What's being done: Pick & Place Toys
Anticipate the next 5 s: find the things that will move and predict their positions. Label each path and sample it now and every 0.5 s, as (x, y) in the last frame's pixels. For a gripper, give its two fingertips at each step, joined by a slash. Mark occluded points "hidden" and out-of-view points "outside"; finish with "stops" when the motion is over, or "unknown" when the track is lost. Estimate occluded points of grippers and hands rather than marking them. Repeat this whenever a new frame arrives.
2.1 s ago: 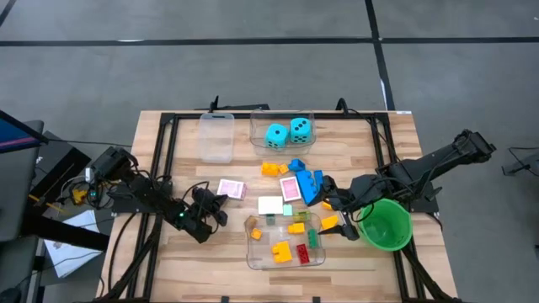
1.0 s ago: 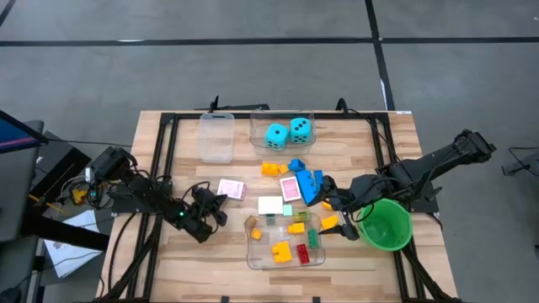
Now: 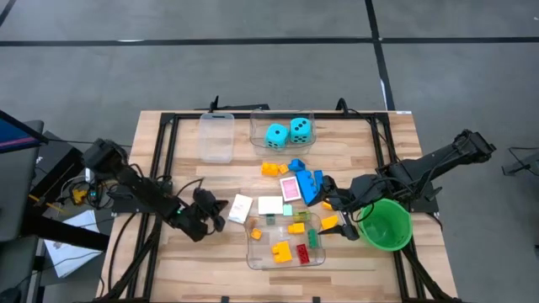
pink and white card box: (240, 209) (242, 208) (239, 205) (233, 202) (227, 199) (227, 199) (227, 199) (221, 175) (217, 150) (215, 130) (221, 127)
robot's left gripper: (228, 202)/(228, 202) (231, 200)/(238, 212) (222, 195)/(227, 205) (221, 189)/(227, 204) (224, 188)/(232, 206) (224, 191)/(232, 208) (226, 193)/(233, 206) (224, 171)/(234, 183) (213, 135)/(227, 142) (210, 128)/(224, 132) (215, 125)/(229, 129)
robot's right gripper: (317, 234)/(307, 207) (317, 234)/(307, 207) (317, 234)/(307, 207) (317, 234)/(307, 207) (317, 234)/(307, 207) (317, 234)/(307, 207) (317, 234)/(307, 207) (317, 234)/(307, 207) (314, 230)/(305, 203) (310, 224)/(303, 198) (313, 229)/(304, 203)

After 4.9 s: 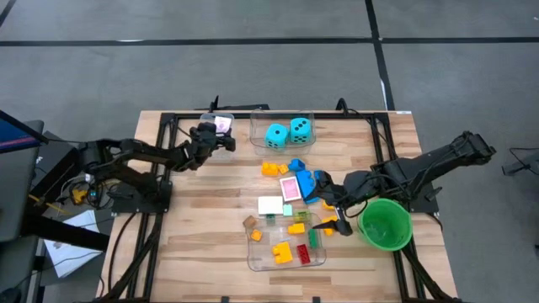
small brown block: (249, 222) (249, 222) (249, 222) (249, 222) (249, 222) (249, 222) (249, 222) (249, 221) (250, 217) (247, 210) (245, 208)
robot's left gripper: (216, 125)/(230, 129) (211, 124)/(227, 128) (211, 120)/(228, 124) (237, 130)/(245, 145) (242, 188)/(239, 206) (235, 204)/(233, 223) (245, 210)/(244, 228) (252, 214)/(250, 232) (251, 211)/(251, 222) (251, 212)/(251, 219) (239, 199)/(241, 206)

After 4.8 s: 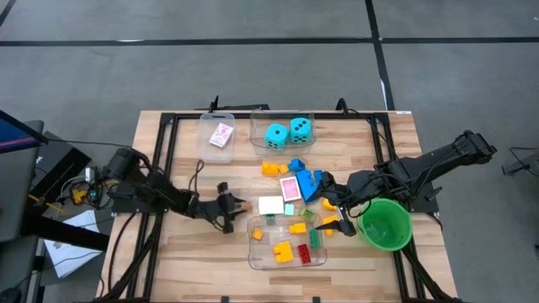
small brown block: (245, 206) (244, 210) (243, 215) (249, 222) (260, 231) (266, 239) (265, 247) (263, 254) (262, 259) stops
robot's left gripper: (245, 203)/(246, 210) (232, 200)/(233, 207) (240, 208)/(240, 216) (251, 217)/(251, 225) (269, 233)/(268, 241) stops
robot's right gripper: (315, 229)/(306, 203) (315, 229)/(307, 203) (315, 229)/(307, 203) (315, 228)/(307, 202) (315, 229)/(307, 202) (315, 229)/(307, 203) (315, 229)/(307, 203) (316, 229)/(308, 203) (324, 241)/(313, 214) (322, 234)/(314, 205) (325, 171)/(338, 149)

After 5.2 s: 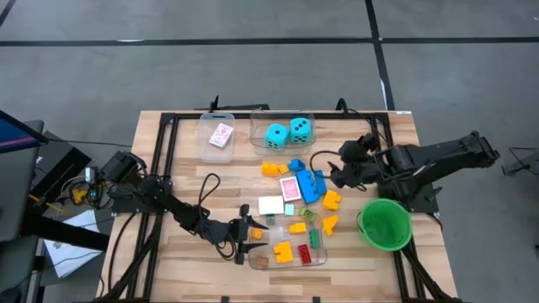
large yellow block: (331, 200) (331, 200) (331, 200) (331, 201) (330, 202) (331, 201) (332, 194) (334, 194) (324, 220) (310, 235) (306, 235)
robot's left gripper: (268, 230)/(267, 244) (268, 230)/(267, 244) (268, 231)/(267, 245) (268, 231)/(267, 245) (268, 231)/(267, 245) (268, 231)/(267, 245) (268, 231)/(267, 245) (267, 224)/(267, 238) (259, 224)/(258, 238) (254, 227)/(252, 241) (253, 226)/(251, 240)
robot's right gripper: (328, 162)/(344, 144) (329, 187)/(340, 169) (329, 202)/(337, 184) (330, 208)/(336, 191) (329, 208)/(335, 190) (328, 210)/(334, 191) (327, 204)/(331, 191) (331, 200)/(331, 185) (325, 230)/(317, 212) (309, 248)/(301, 230) (306, 245)/(298, 227)

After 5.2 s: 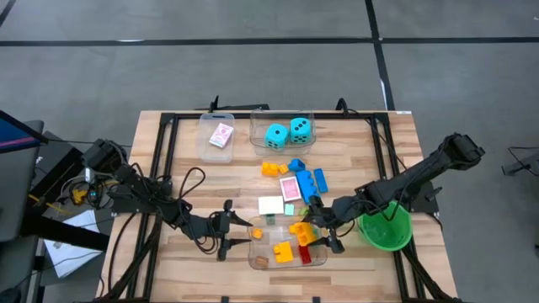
large yellow block: (306, 234) (306, 234) (302, 238) (299, 242) stops
robot's right gripper: (307, 245)/(299, 226) (307, 244)/(300, 225) (306, 243)/(300, 224) (303, 202)/(309, 186) (308, 187)/(318, 174) (307, 194)/(317, 181) (317, 192)/(326, 179) (312, 193)/(321, 179) (312, 188)/(322, 176) stops

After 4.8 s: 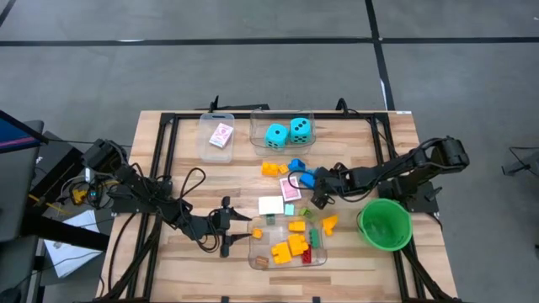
large long blue block: (315, 184) (314, 185) (311, 187) (308, 189) (306, 191) (309, 190) (312, 189) (313, 185) (313, 181) (312, 183) (318, 194)
robot's right gripper: (315, 189)/(322, 179) (314, 190)/(321, 179) (318, 195)/(324, 183) (319, 193)/(326, 179) (320, 191)/(325, 182) (316, 189)/(324, 176) (313, 194)/(323, 178) (312, 192)/(322, 177) (313, 190)/(320, 178) (314, 192)/(320, 180) (320, 206)/(323, 191)

